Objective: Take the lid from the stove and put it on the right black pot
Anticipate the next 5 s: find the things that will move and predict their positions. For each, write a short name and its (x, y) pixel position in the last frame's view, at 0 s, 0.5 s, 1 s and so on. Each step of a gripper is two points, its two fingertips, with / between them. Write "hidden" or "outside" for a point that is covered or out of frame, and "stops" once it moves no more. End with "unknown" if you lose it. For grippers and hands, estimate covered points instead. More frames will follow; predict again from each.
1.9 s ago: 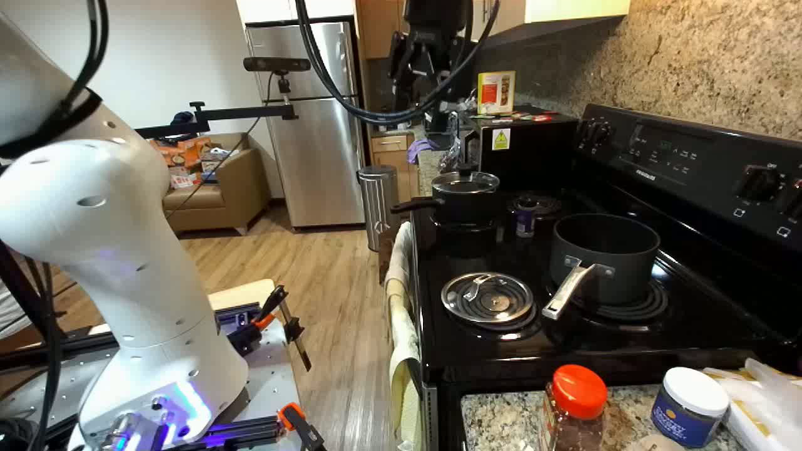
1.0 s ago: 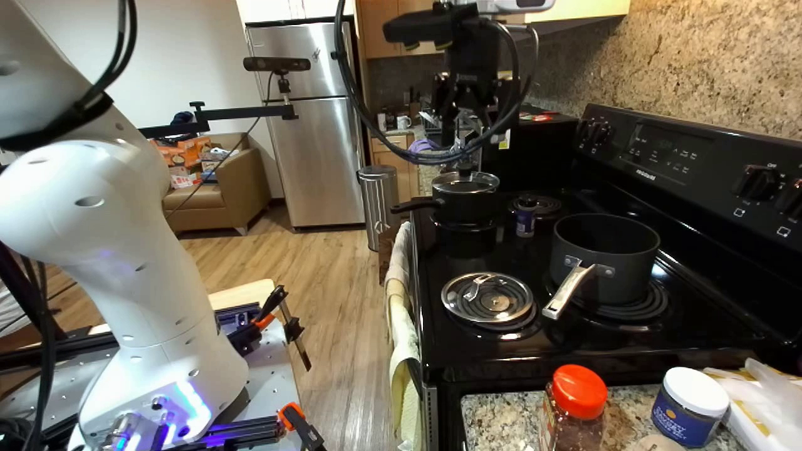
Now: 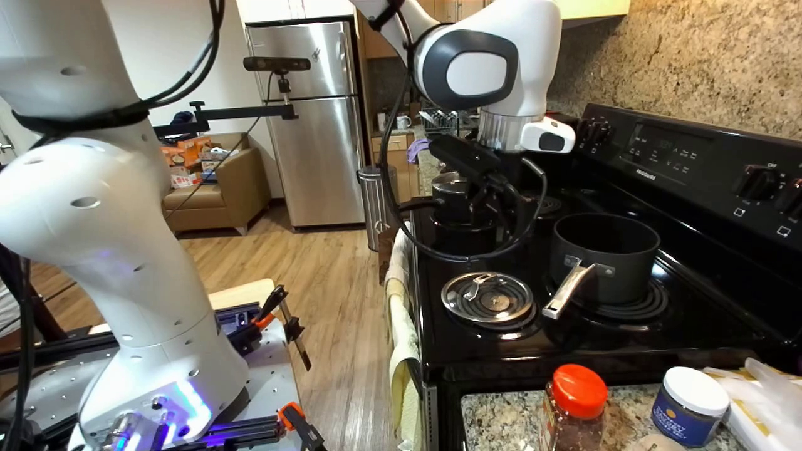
glass lid with metal handle: (486, 297) (486, 297) (486, 297) (486, 297) (486, 297) (487, 297) (489, 295) (494, 280) (506, 239) (539, 204) (550, 201)
black robot gripper: (477, 228)/(518, 243) (478, 243)/(517, 259) (482, 253)/(516, 268) (480, 265)/(505, 278) (478, 276)/(495, 287) (482, 278)/(493, 285) (486, 277)/(494, 282) (489, 259)/(496, 264) (499, 216)/(506, 219) (529, 180)/(537, 183) (540, 178)/(549, 180)

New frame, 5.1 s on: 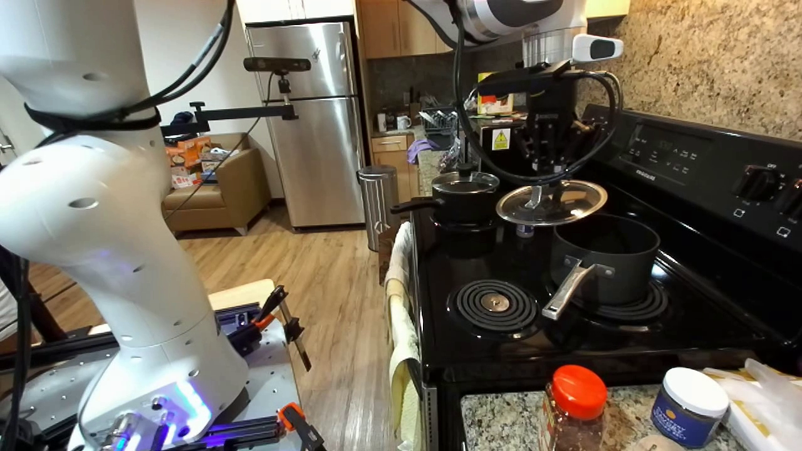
glass lid with metal handle: (551, 202) (559, 202) (581, 205) (599, 210) (599, 202) (599, 195) (598, 200) (597, 223) (598, 229) stops
black robot gripper: (541, 179)/(550, 182) (549, 179)/(558, 182) (571, 184)/(579, 186) (592, 187)/(600, 189) (593, 178)/(602, 180) (594, 169)/(603, 171) (594, 175)/(602, 176) (590, 202)/(599, 204) (591, 209)/(600, 210) stops

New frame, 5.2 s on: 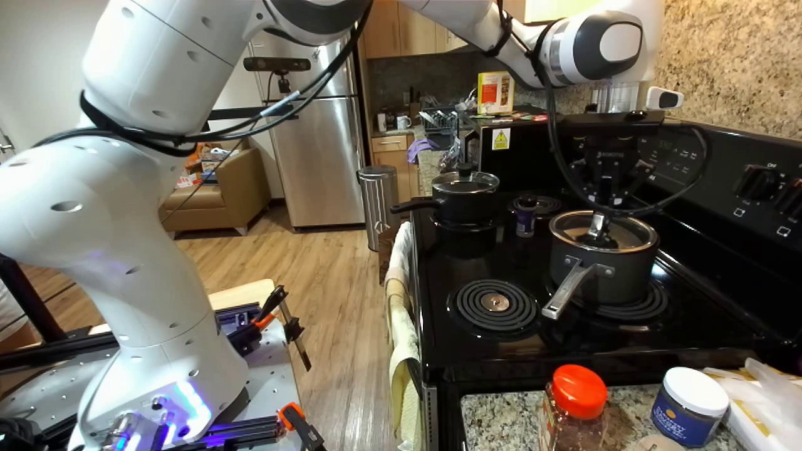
glass lid with metal handle: (603, 231) (610, 223) (610, 216) (606, 218) (606, 224) (605, 230) stops
black robot gripper: (597, 210)/(605, 212) (604, 203)/(613, 204) (606, 195)/(615, 196) (604, 194)/(612, 195) (603, 202)/(612, 203) (602, 209)/(611, 210) (604, 212)/(614, 214) (593, 217)/(623, 221) (578, 210)/(628, 215) (552, 185)/(605, 190) (519, 183)/(567, 190)

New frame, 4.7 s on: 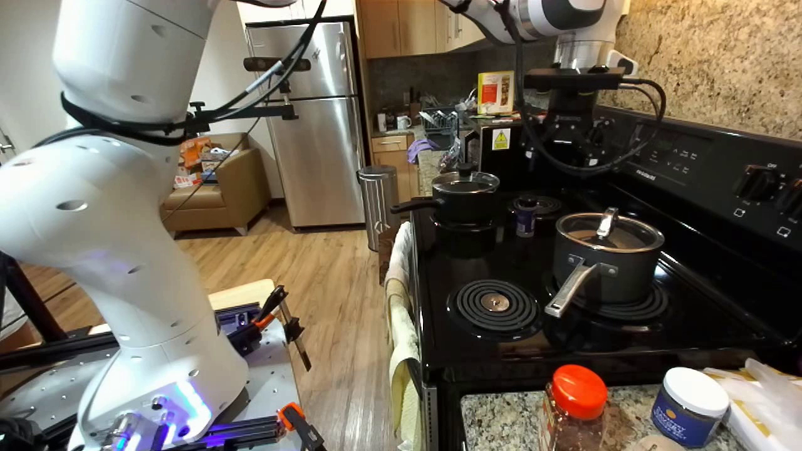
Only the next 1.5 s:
black robot gripper: (536, 172)/(586, 177) (504, 192)/(551, 201) (460, 196)/(504, 206) (434, 193)/(476, 203)

